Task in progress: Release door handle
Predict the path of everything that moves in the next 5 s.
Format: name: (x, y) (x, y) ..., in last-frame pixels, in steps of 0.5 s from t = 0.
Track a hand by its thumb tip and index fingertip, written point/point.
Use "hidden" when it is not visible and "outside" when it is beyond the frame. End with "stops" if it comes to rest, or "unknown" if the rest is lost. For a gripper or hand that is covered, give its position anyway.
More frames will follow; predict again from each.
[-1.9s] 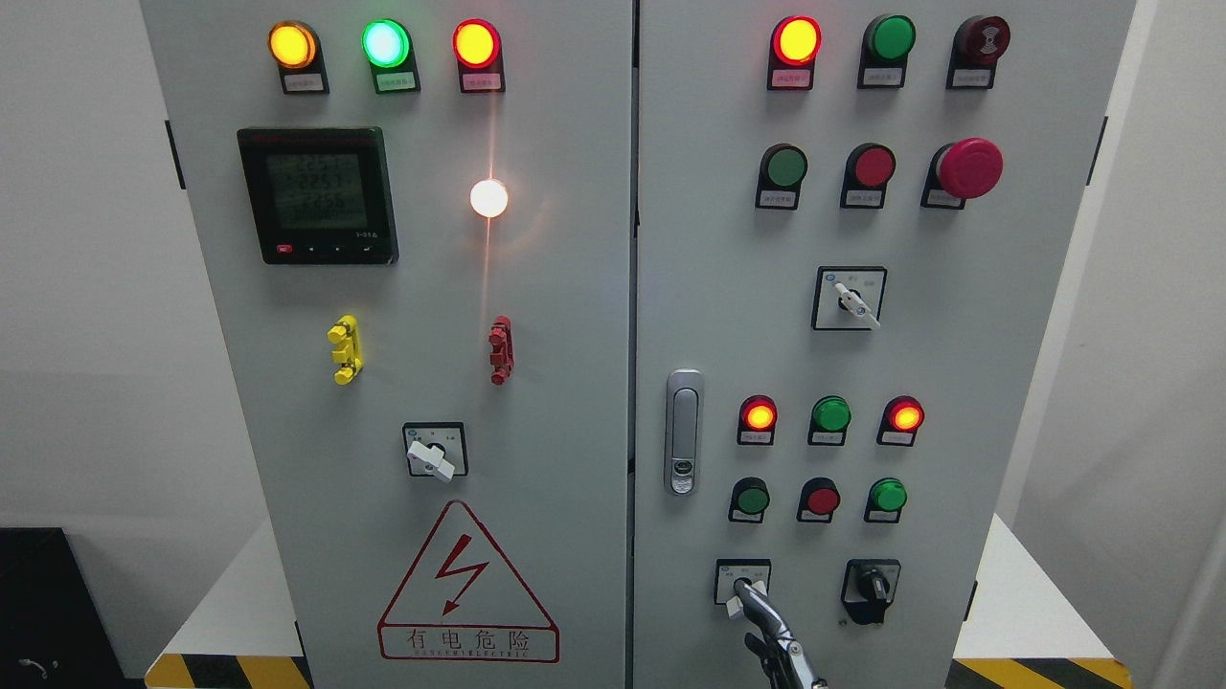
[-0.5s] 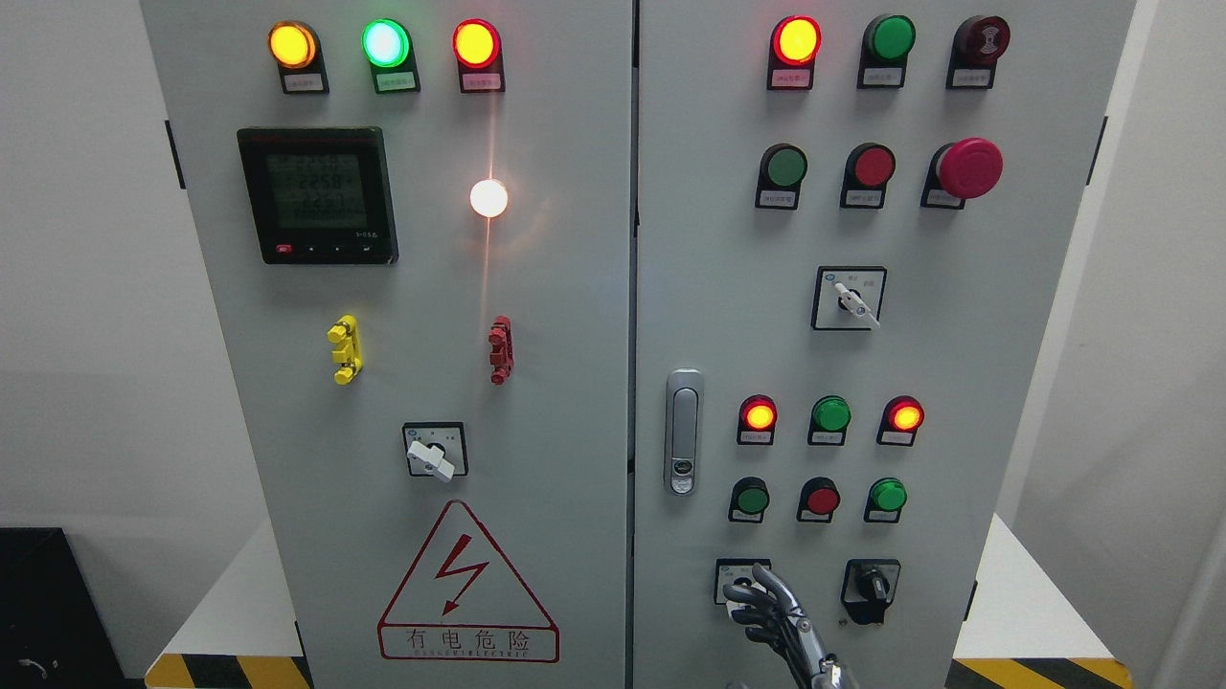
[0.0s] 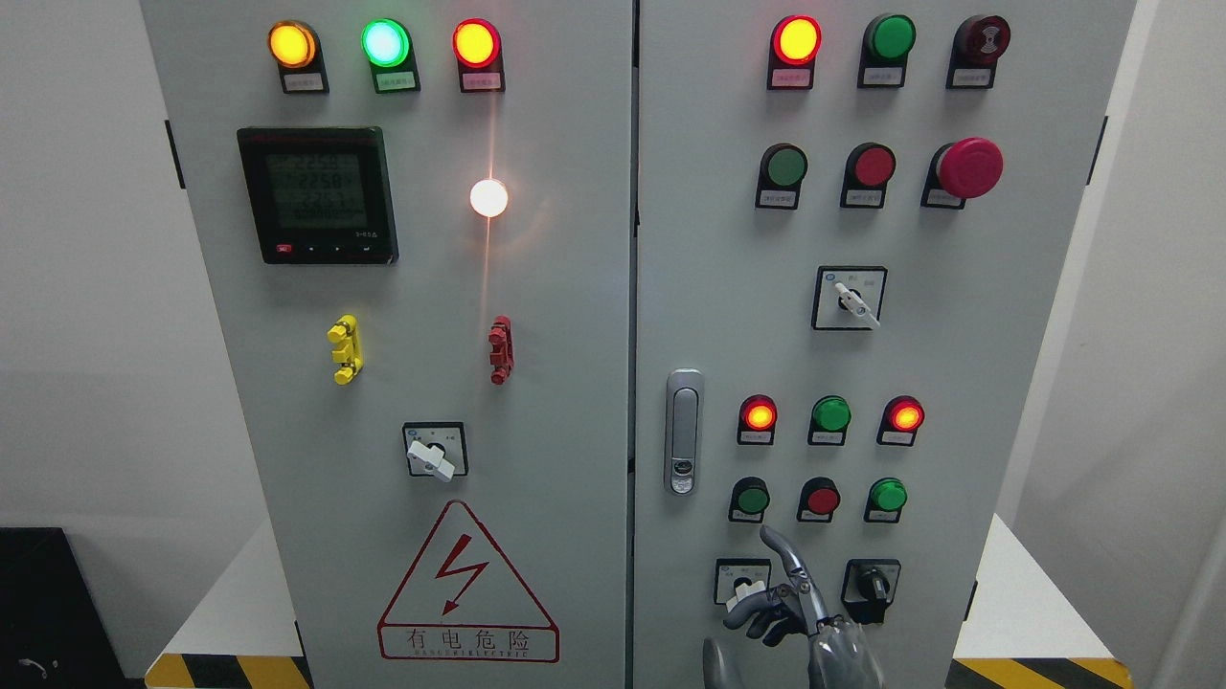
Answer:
five-fingered robot hand: (711, 641)/(764, 530) (699, 613)/(757, 496) (676, 597)/(732, 484) (668, 588)/(715, 478) (660, 579)/(699, 472) (653, 573)/(685, 468) stops

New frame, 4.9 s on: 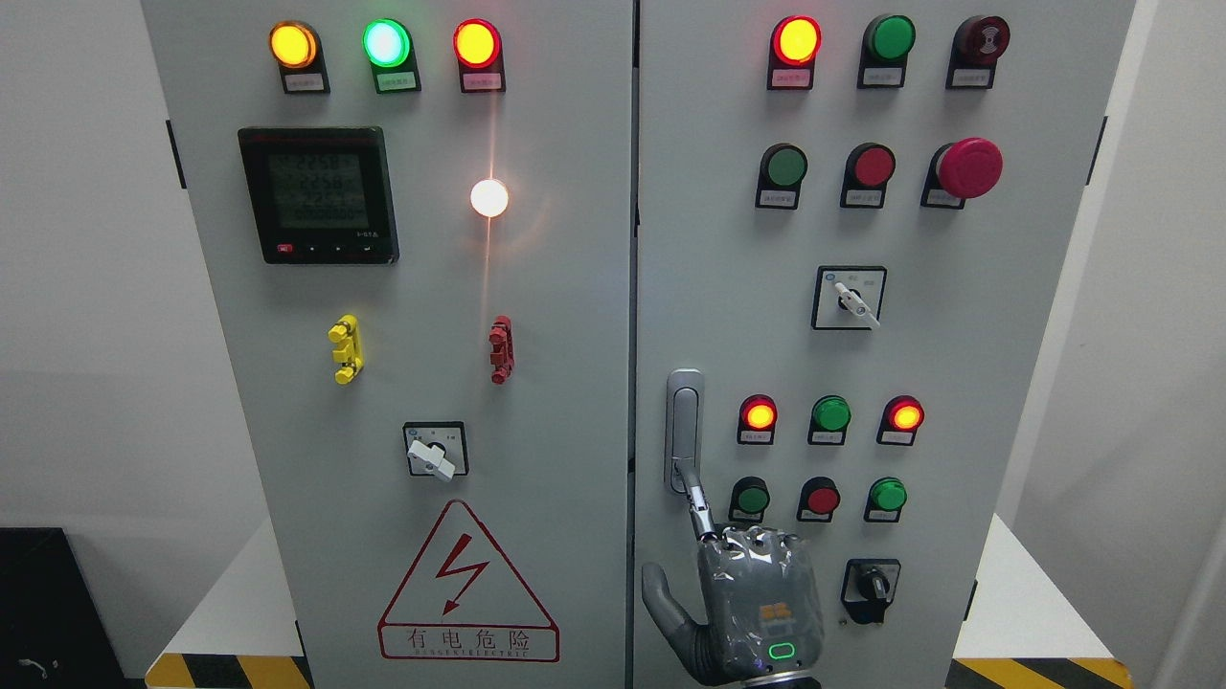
robot's right hand: (697, 579) (698, 582) (699, 583) (699, 583) (699, 584) (698, 587) (697, 596) stops

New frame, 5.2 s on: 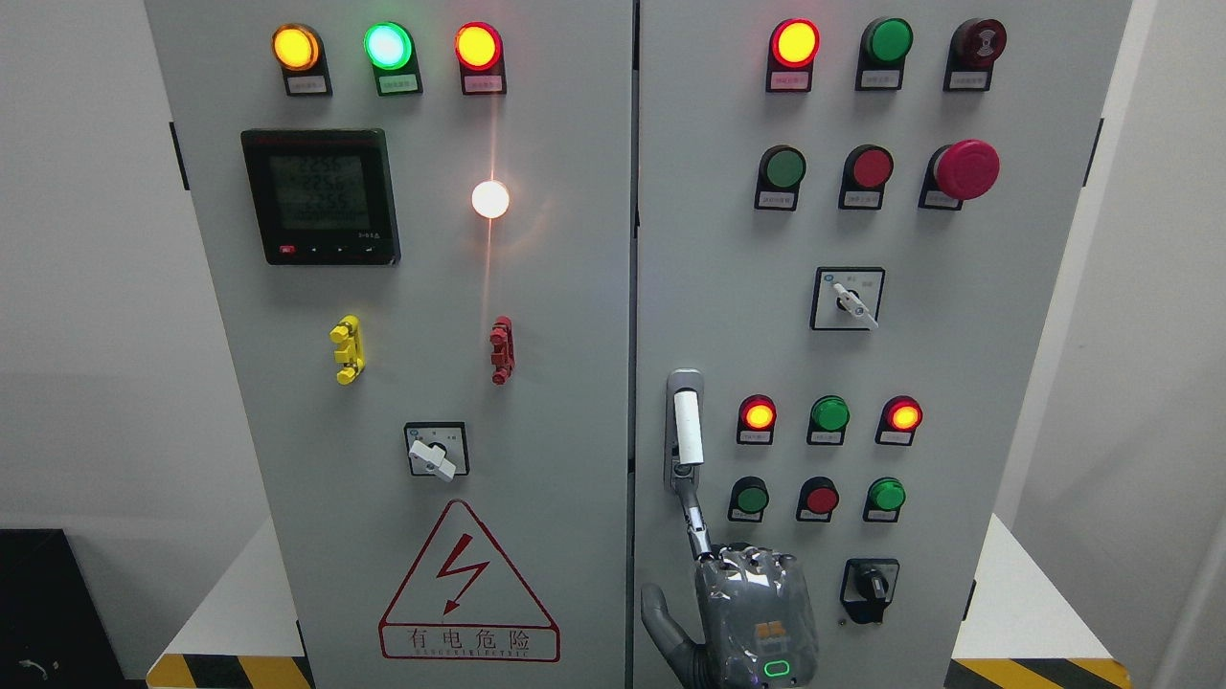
five-fingered robot hand: (649, 588)/(680, 477) (648, 589)/(680, 478) (647, 590)/(680, 478) (648, 584)/(680, 479) (649, 577)/(680, 483) (650, 573)/(681, 487) (652, 579)/(686, 499) (655, 587)/(686, 514) (657, 595)/(686, 542) (654, 593)/(695, 576) (643, 574)/(705, 584)

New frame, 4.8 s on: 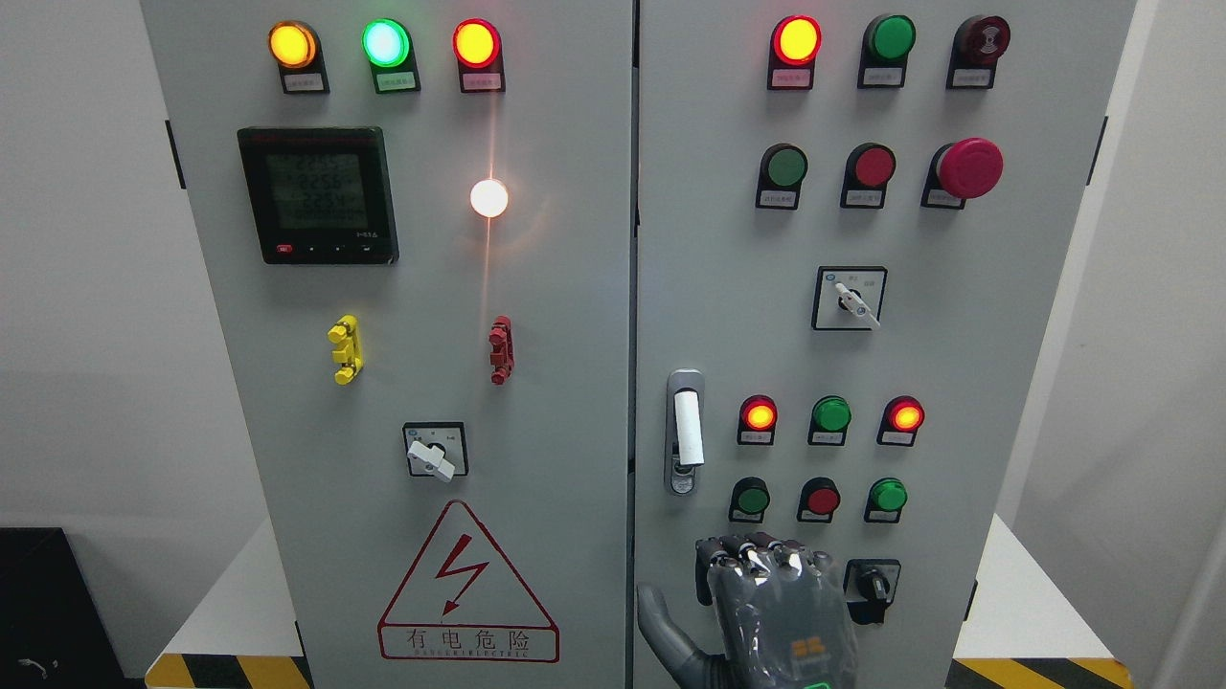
five-fingered robot hand: (646, 588)/(703, 593) (638, 551)/(709, 570) (643, 517)/(707, 539) (648, 493)/(709, 516) (653, 479)/(712, 503) (657, 471)/(714, 497) (661, 464)/(716, 491) (664, 459)/(718, 487) stops

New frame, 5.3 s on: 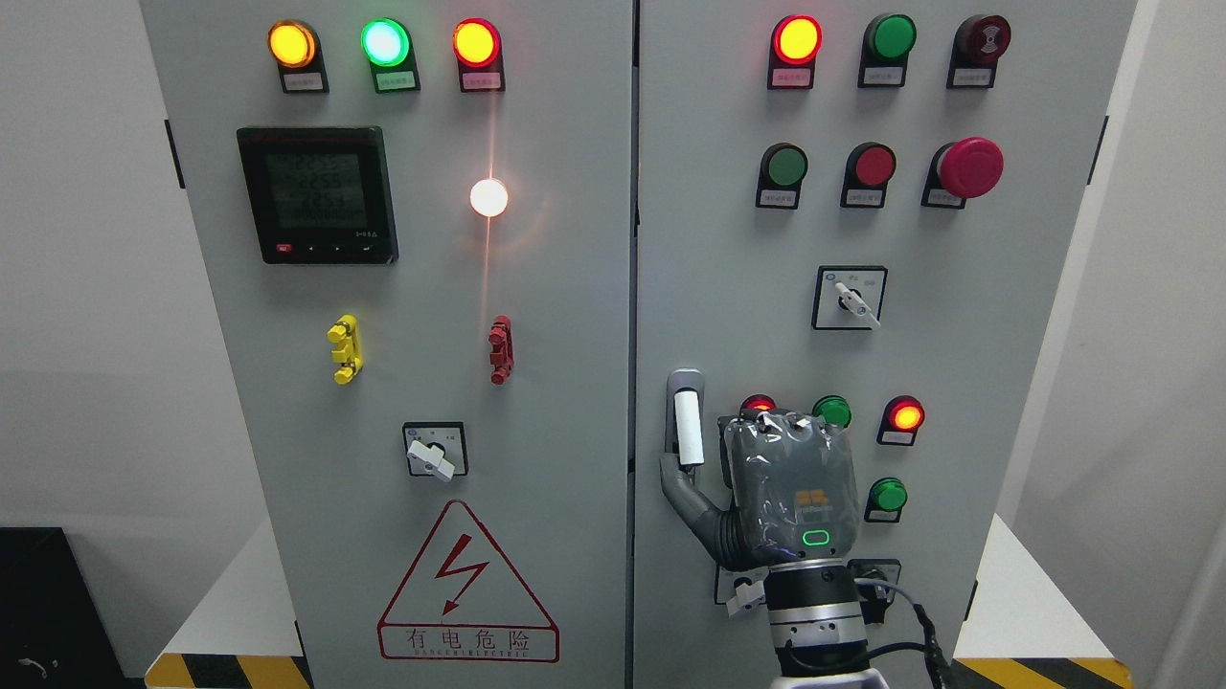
five-fingered robot hand: (669, 455)/(728, 484) (672, 454)/(731, 484) (675, 452)/(734, 484) (679, 450)/(739, 483) (681, 450)/(741, 481) (683, 449)/(742, 480) (686, 447)/(746, 479) (691, 445)/(749, 477) (695, 444)/(753, 475) stops

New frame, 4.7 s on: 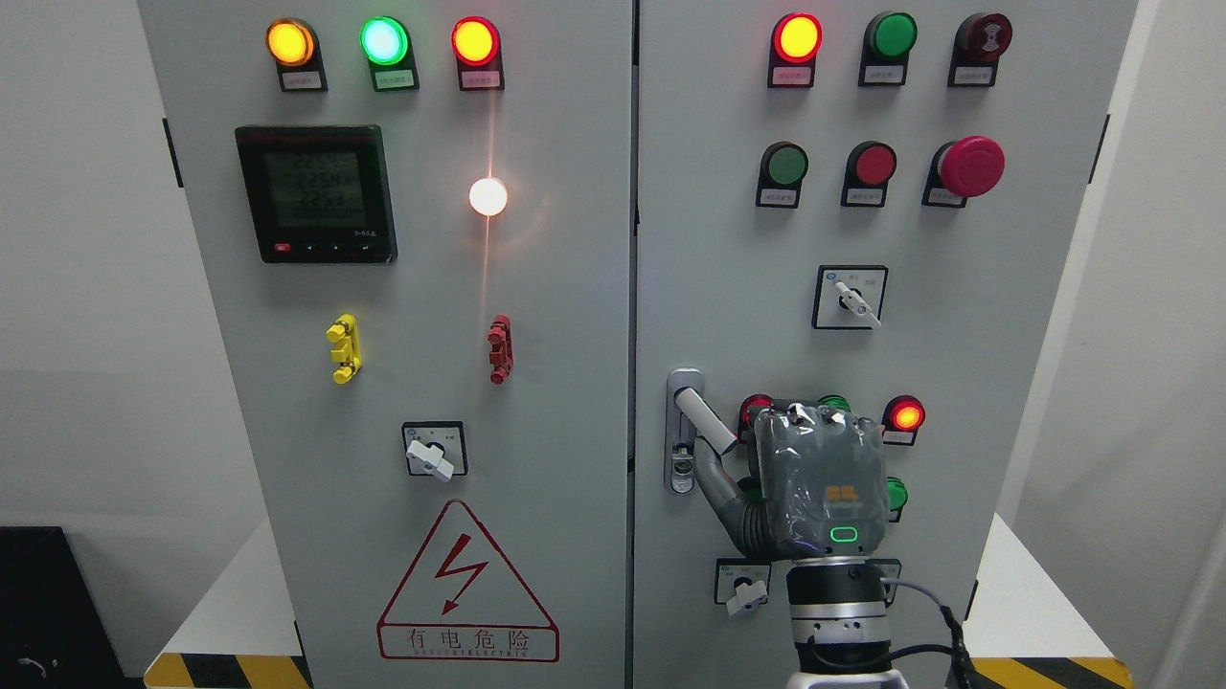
five-fingered robot hand: (699, 440)/(755, 473) (701, 439)/(756, 471) (704, 438)/(759, 470) (709, 438)/(762, 469) (713, 435)/(768, 465) stops

